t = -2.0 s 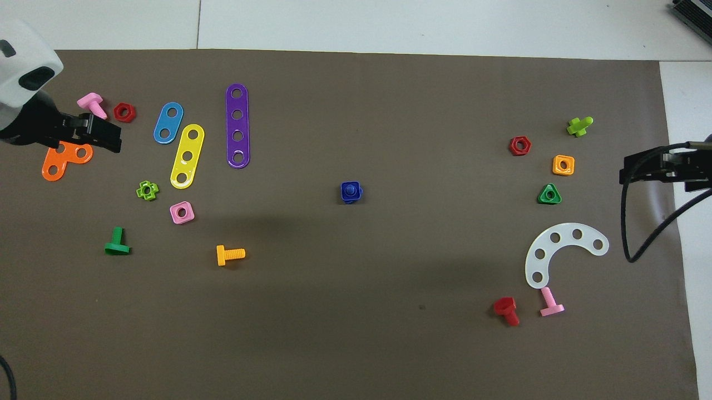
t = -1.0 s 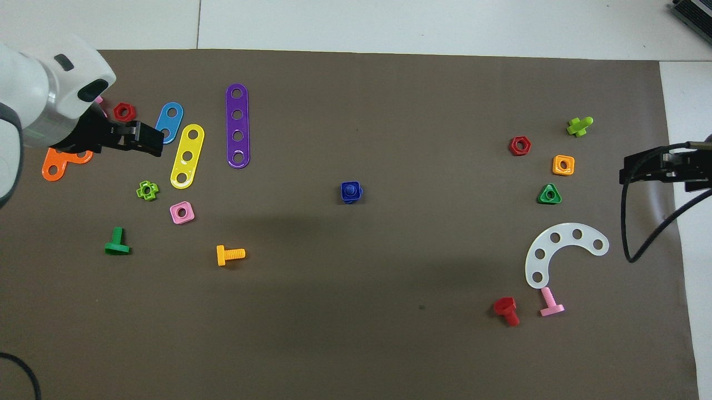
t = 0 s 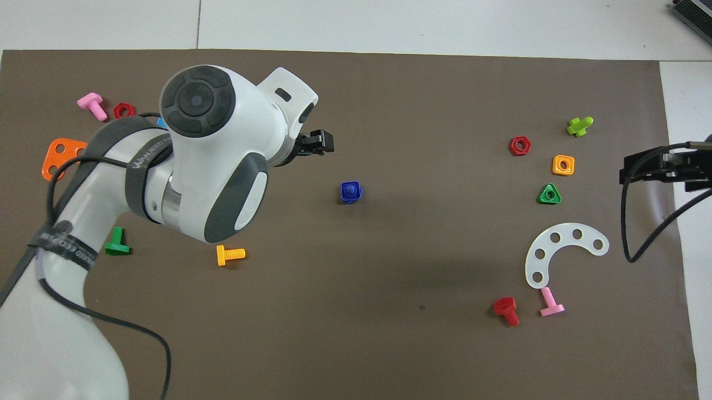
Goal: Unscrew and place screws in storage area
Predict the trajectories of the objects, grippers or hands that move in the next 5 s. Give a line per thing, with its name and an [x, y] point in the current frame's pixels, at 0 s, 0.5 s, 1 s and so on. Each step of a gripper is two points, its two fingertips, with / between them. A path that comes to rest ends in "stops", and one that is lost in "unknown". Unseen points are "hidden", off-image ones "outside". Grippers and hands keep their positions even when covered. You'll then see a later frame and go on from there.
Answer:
blue square nut: [350, 192] [350, 192] [350, 192] [350, 192] hidden hidden hidden hidden hidden hidden [277, 161]
robot's left gripper: [320, 147]/[273, 153] [363, 171]/[323, 174] [364, 177]/[326, 179] [364, 181]/[328, 182] [365, 187]/[332, 187] [363, 188]/[335, 188] [361, 190]/[339, 190] [359, 190]/[340, 190] [358, 191]/[339, 191] [348, 171]/[327, 172] [283, 155]/[263, 157]

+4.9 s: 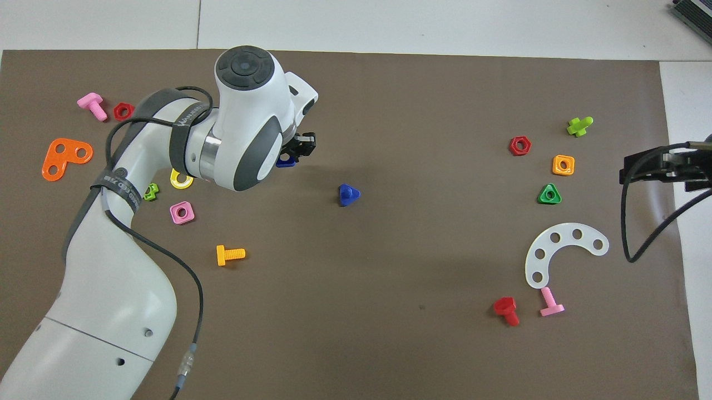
blue square nut: [286, 158] [231, 176] [229, 192] stops
blue screw with triangular head: [349, 194] [349, 194] [349, 194] [349, 194] [349, 194] hidden hidden hidden hidden [477, 140] [533, 163]
robot's left gripper: [295, 155]/[275, 157] [238, 174]/[218, 173] [239, 192]/[220, 190] [240, 182]/[207, 180] [198, 158]/[153, 158] [116, 153]/[65, 152] [95, 150]/[38, 149] [97, 150]/[41, 149] [91, 151]/[32, 148] stops
robot's right gripper: [687, 183]/[625, 176] [687, 183]/[625, 176] [687, 183]/[625, 176] [672, 175]/[611, 170] [510, 170]/[460, 166] [382, 192]/[341, 191] [364, 190]/[340, 190] [361, 189]/[340, 189] [357, 184]/[349, 184] [487, 131]/[477, 131] [541, 153]/[532, 154]

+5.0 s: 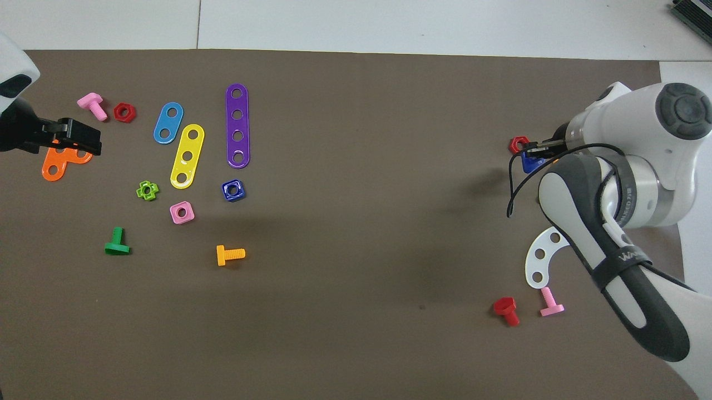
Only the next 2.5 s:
blue screw with triangular head: [533, 162] [522, 175] [513, 186] stops
robot's right gripper: [541, 152]/[533, 153] [523, 175]/[515, 176] [529, 174]/[514, 176] [596, 154]/[549, 151] [687, 179]/[628, 171] [707, 196]/[644, 189]

